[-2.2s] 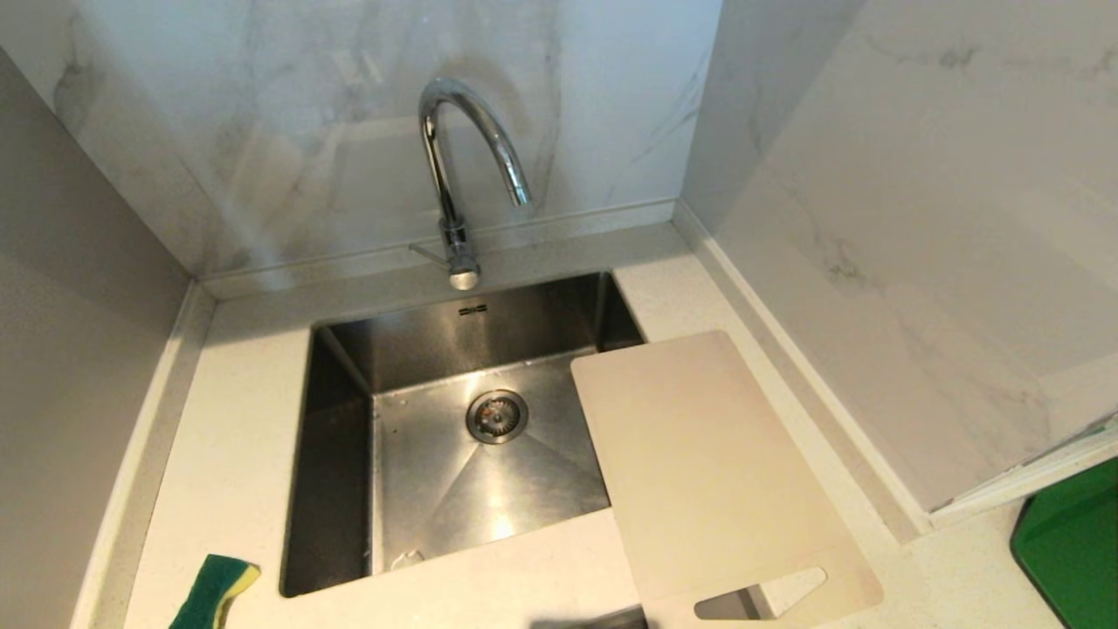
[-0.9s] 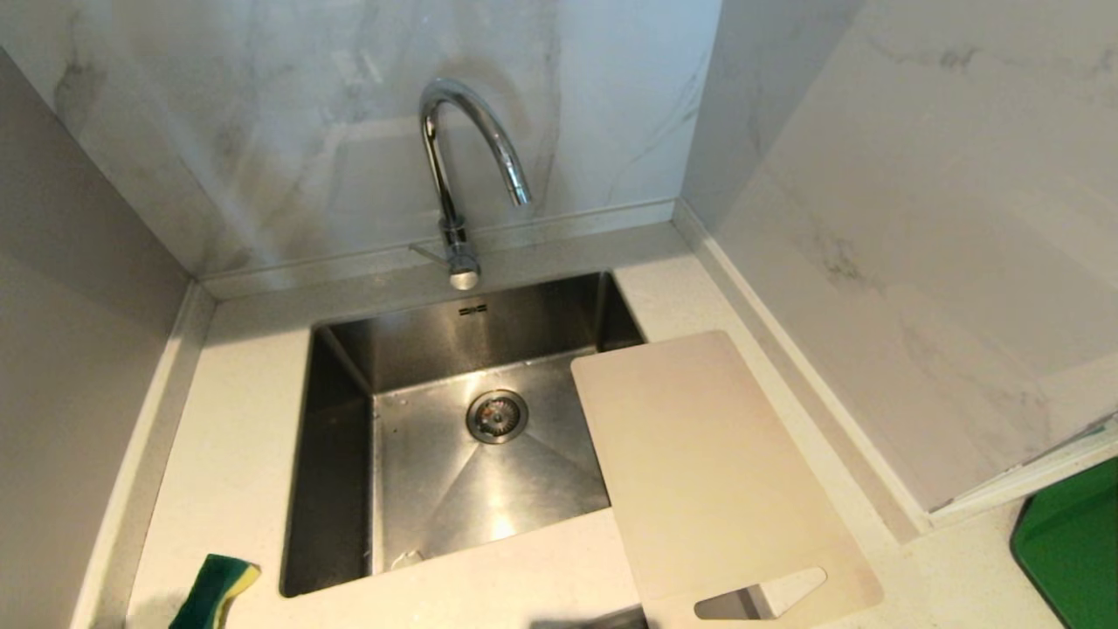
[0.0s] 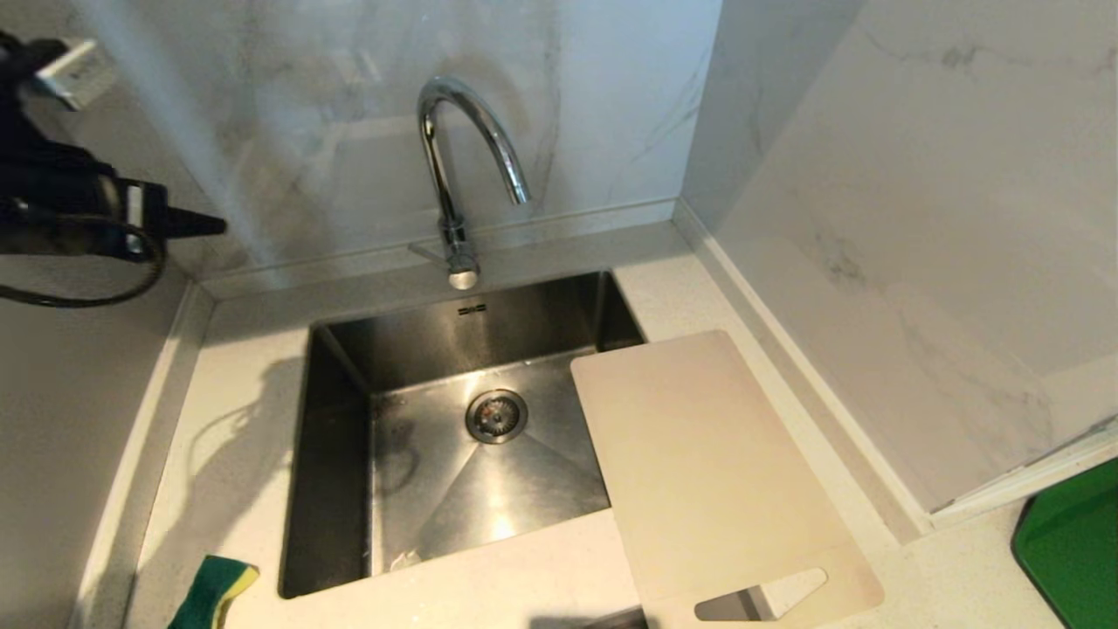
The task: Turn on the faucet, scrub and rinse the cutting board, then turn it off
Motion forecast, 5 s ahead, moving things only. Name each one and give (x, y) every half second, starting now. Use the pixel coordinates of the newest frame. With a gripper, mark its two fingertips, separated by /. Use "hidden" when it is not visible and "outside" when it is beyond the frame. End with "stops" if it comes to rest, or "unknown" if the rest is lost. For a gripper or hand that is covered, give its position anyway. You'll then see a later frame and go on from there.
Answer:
robot's left gripper: (216, 233)/(218, 234) (367, 263)/(368, 263) (399, 264)/(401, 264) (395, 261)/(426, 260) (385, 264)/(441, 258) (364, 262)/(432, 242) (344, 265)/(417, 230) (331, 261)/(404, 218) (339, 260)/(406, 214) (350, 277)/(414, 233) (352, 290)/(414, 247)

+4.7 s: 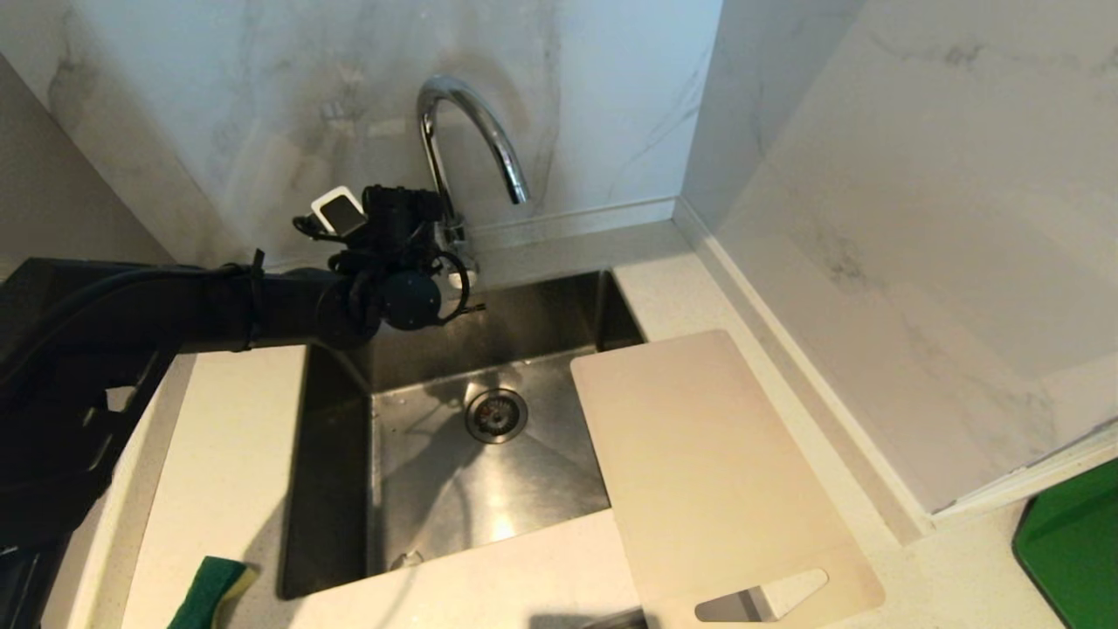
robot's left gripper: (351, 283)/(415, 240) (353, 292)/(415, 249) (353, 298)/(414, 258) (354, 307)/(416, 267) (356, 315)/(418, 277) (368, 308)/(428, 266) (373, 293)/(428, 247) (370, 282)/(423, 234) (378, 283)/(431, 239) (371, 294)/(422, 251) (359, 302)/(413, 259)

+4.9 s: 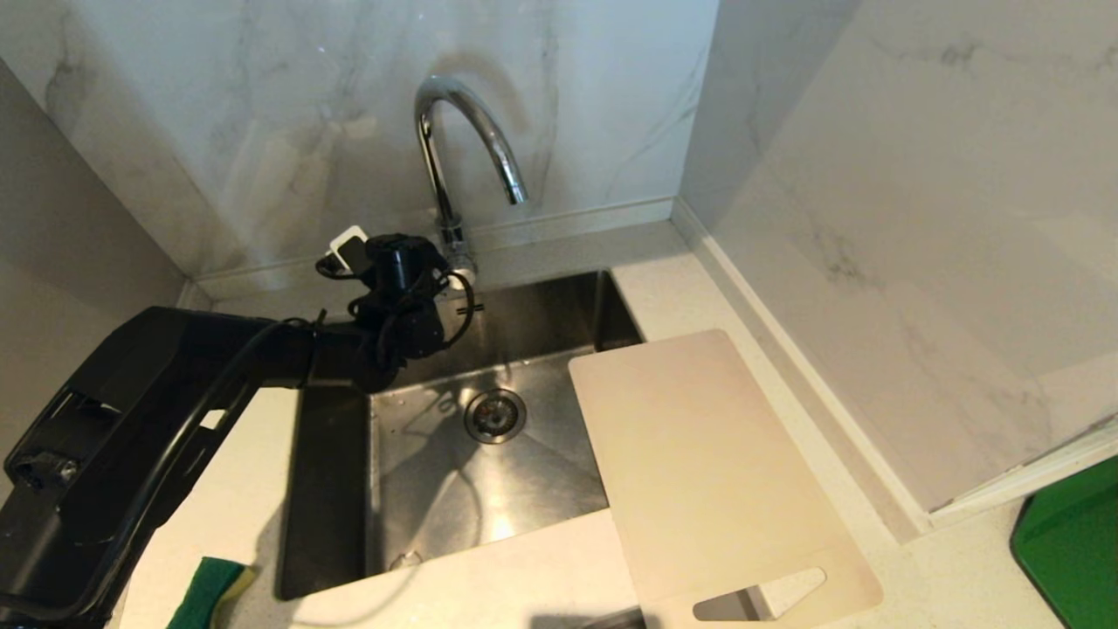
robot's left gripper: (361, 300)/(414, 257) (356, 325)/(411, 281) (360, 335)/(416, 291) (351, 306)/(409, 258) (322, 246)/(386, 193) (280, 257)/(364, 220) (235, 316)/(326, 295) (253, 390)/(284, 387) (239, 523)/(241, 522) (190, 622)/(192, 622) outside

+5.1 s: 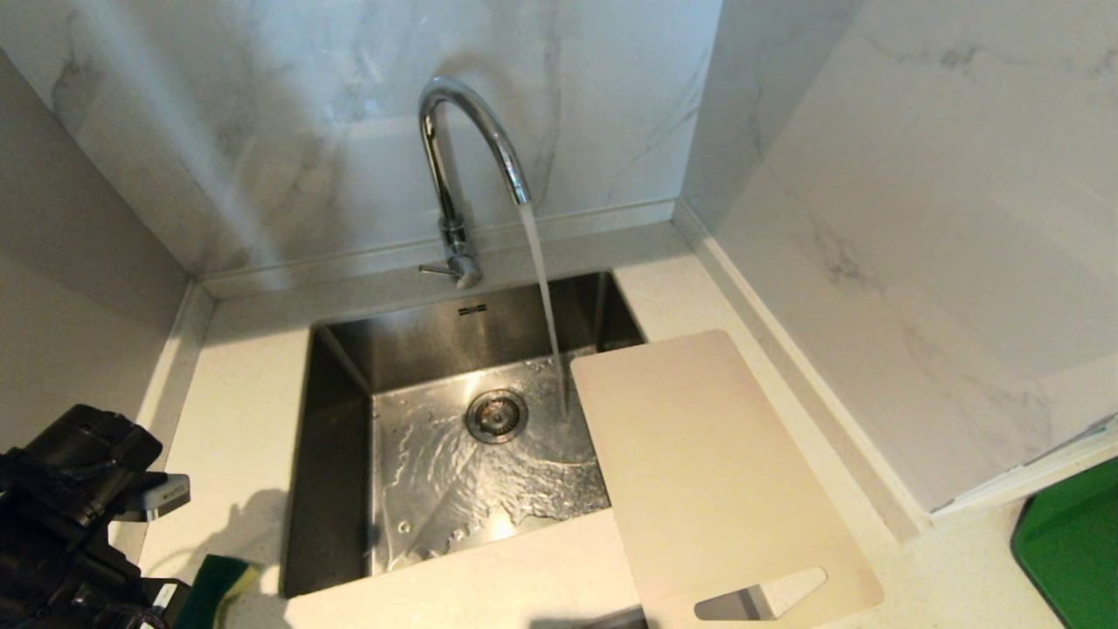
robot's left gripper: outside outside (175, 624)/(177, 624) (177, 625)/(179, 625) (178, 626)/(180, 626) (181, 626)/(183, 626) (180, 627)/(182, 627) (183, 627)/(185, 627) (182, 627)/(184, 627) (185, 627)/(187, 627) (192, 627)/(194, 627)

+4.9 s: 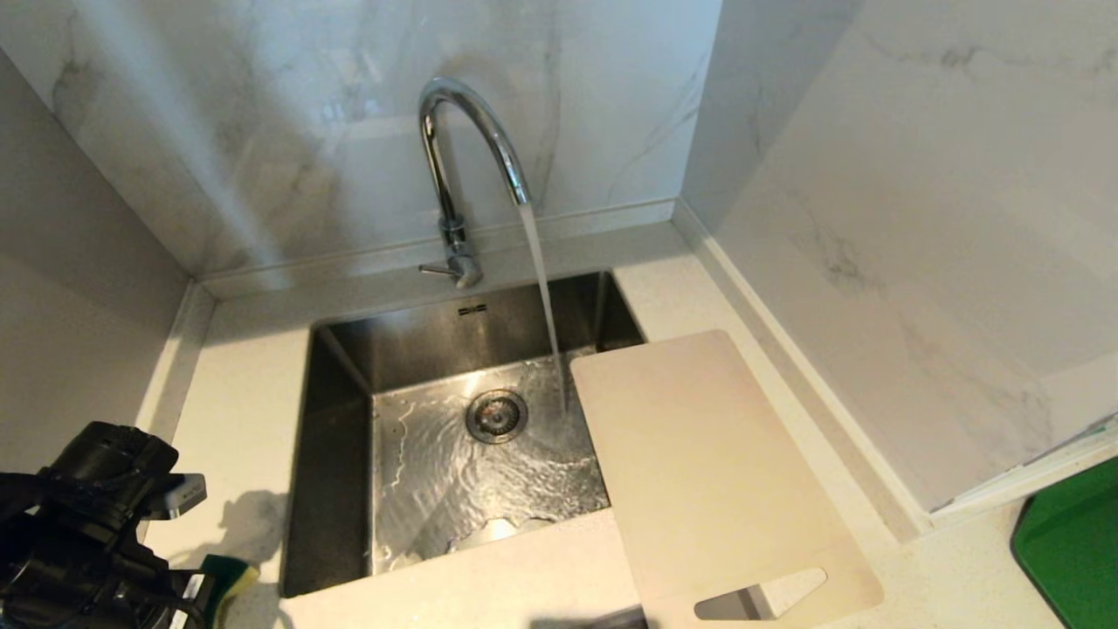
green and yellow sponge: (213, 598) (213, 598) (213, 598) (213, 598) (213, 598) (216, 598) (211, 584) (204, 569) (164, 559) (96, 551) (50, 577)
robot's left gripper: (190, 627)/(192, 627) (195, 626)/(197, 626) outside/(200, 627) (172, 609)/(238, 606) (158, 611)/(246, 606) (154, 622)/(246, 616) (194, 626)/(208, 625) (209, 598)/(211, 597) (158, 560)/(161, 560) (80, 558)/(83, 558) (44, 608)/(47, 608)

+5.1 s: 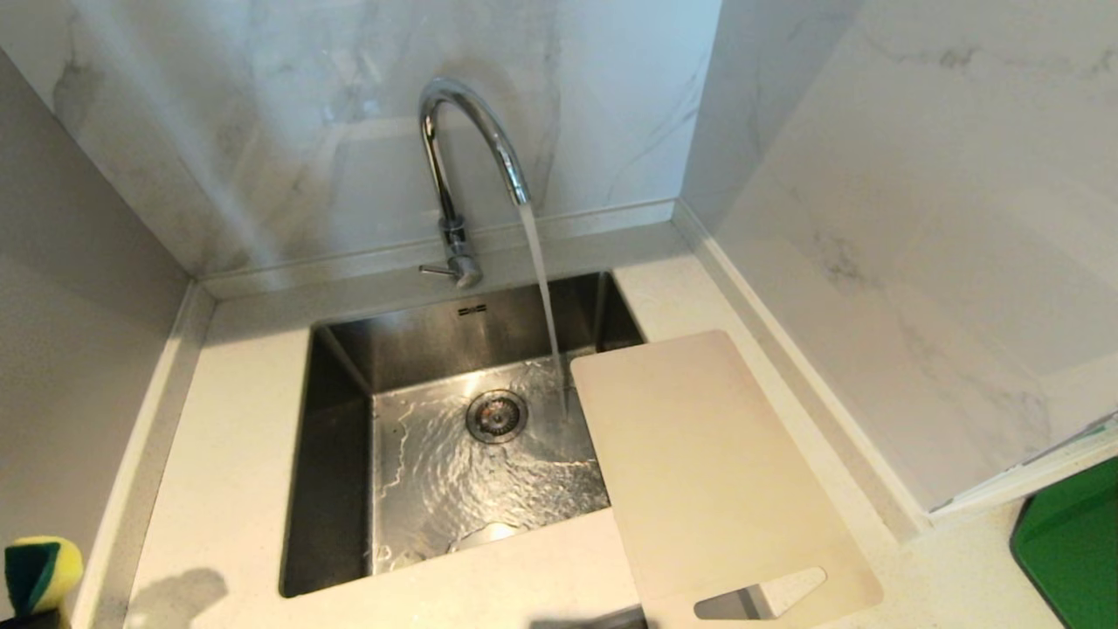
green and yellow sponge: (40, 589) (16, 625) hidden hidden hidden hidden hidden hidden hidden hidden hidden
robot's left gripper: (36, 627)/(39, 627) outside outside outside outside outside outside outside outside stops

